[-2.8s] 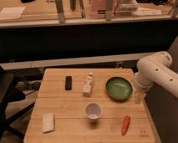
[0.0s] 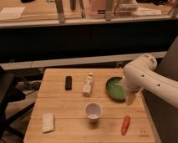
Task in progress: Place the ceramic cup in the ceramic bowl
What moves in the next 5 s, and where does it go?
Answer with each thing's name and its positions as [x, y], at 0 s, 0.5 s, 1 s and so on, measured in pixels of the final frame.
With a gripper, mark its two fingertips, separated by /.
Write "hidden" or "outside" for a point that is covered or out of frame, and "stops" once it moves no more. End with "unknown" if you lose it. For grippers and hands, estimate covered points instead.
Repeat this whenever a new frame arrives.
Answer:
robot's right gripper: [129, 104]/[121, 84] [124, 106]/[114, 85] [121, 107]/[108, 88] [118, 108]/[104, 90] [115, 110]/[99, 94] [112, 112]/[96, 97] [112, 115]/[95, 101] [111, 114]/[94, 101] [109, 114]/[89, 102] [110, 119]/[90, 108] [110, 121]/[91, 110]

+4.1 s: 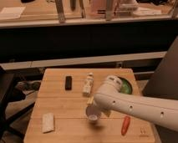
white cup: [94, 112] [94, 112] [94, 112] [94, 112] [94, 112] [94, 113] [95, 111] [98, 109] [100, 107] [103, 105] [106, 102]
robot's right gripper: [109, 115]/[89, 104] [112, 120]/[92, 109] [110, 121]/[91, 110] [110, 122]/[91, 111] [111, 122]/[93, 112] [109, 121]/[93, 113] [104, 118]/[96, 114] [104, 114]/[102, 113] [106, 112]/[105, 111] [110, 110]/[108, 110] [112, 108]/[111, 107]

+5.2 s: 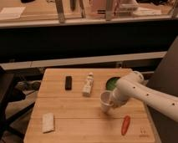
white cup: [107, 101] [108, 97] [109, 94] [110, 92] [112, 89] [113, 86] [114, 85] [115, 85] [115, 84] [115, 85] [114, 86]
robot's right gripper: [113, 106]/[112, 106] [113, 103]/[112, 102] [114, 101]/[113, 100] [116, 97]/[115, 96] [117, 93]/[116, 92] [118, 91]/[117, 90] [119, 90]/[118, 89] [121, 90]/[117, 88] [126, 92]/[114, 86] [127, 92]/[113, 84] [128, 92]/[113, 83]

